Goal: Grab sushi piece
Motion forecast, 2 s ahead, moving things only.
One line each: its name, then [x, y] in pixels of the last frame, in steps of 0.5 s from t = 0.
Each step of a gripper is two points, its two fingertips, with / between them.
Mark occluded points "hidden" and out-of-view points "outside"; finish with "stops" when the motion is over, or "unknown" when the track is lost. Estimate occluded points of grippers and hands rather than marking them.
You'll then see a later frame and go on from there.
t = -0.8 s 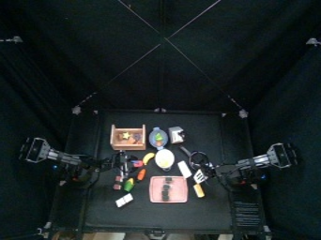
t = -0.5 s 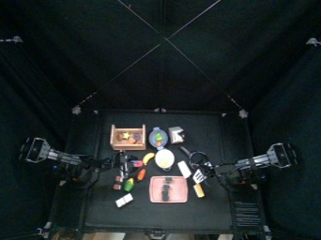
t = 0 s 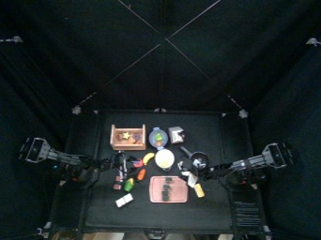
robot's right gripper: [178, 180]/[180, 171] [172, 184]/[173, 174] [170, 185]/[171, 176] stops

